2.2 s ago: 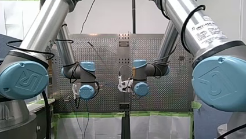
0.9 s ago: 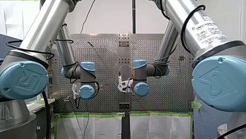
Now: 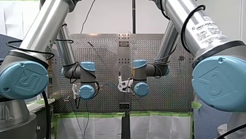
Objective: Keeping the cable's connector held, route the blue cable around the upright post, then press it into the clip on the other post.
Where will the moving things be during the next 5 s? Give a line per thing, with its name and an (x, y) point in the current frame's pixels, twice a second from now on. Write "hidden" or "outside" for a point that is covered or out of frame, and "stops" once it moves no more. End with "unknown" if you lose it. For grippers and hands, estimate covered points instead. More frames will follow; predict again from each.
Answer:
blue cable: (87, 109) (87, 109) (86, 110) (86, 111) (86, 112) (85, 112) (85, 108) (85, 102) (85, 96) (80, 88) (75, 81)
robot's left gripper: (97, 85) (97, 85) (96, 88) (96, 89) (96, 89) (96, 89) (94, 84) (91, 78) (93, 62) (91, 44) (86, 30)
robot's right gripper: (132, 82) (132, 82) (132, 82) (132, 82) (130, 91) (131, 95) (127, 83) (125, 66) (124, 58) (120, 50) (118, 40)

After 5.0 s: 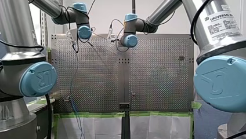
blue cable: (75, 81) (74, 78) (72, 77) (70, 76) (70, 76) (72, 79) (75, 83) (79, 87) (84, 89) (88, 88) (88, 88)
robot's left gripper: (86, 30) (84, 29) (80, 31) (75, 38) (79, 42) (81, 48) (84, 53) (84, 55) stops
robot's right gripper: (118, 40) (119, 31) (119, 34) (120, 37) (121, 42) (121, 48) (120, 61) (118, 72) (118, 83) (120, 95) (122, 108)

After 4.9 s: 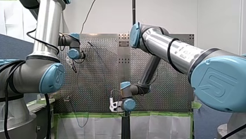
blue cable: (87, 88) (91, 88) (92, 88) (93, 87) (94, 87) (95, 86) (96, 86) (96, 84) stops
robot's left gripper: (84, 55) (84, 55) (83, 55) (83, 55) (83, 55) (83, 55) (83, 55) (82, 55) (82, 55) (81, 55) (80, 58)
robot's right gripper: (121, 106) (125, 118) (130, 122) (139, 125) (146, 129) (152, 132) (153, 125) (154, 113) (150, 106) stops

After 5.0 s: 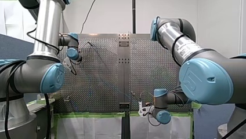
robot's left gripper: (80, 58) (81, 61) (84, 64) (84, 66) (84, 69) (84, 66) (87, 73) (86, 78) (85, 79) (85, 69) (84, 63)

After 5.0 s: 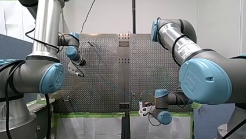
robot's left gripper: (84, 63) (85, 64) (79, 67) (75, 68) (77, 65) (81, 60) (79, 61) (78, 54) (82, 50) (89, 47) (84, 45)

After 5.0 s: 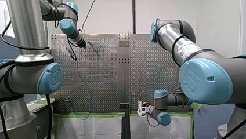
robot's left gripper: (84, 45) (85, 39) (85, 33) (87, 34) (87, 35) (87, 35) (86, 35) (88, 39) (86, 40) (83, 42) (82, 43)

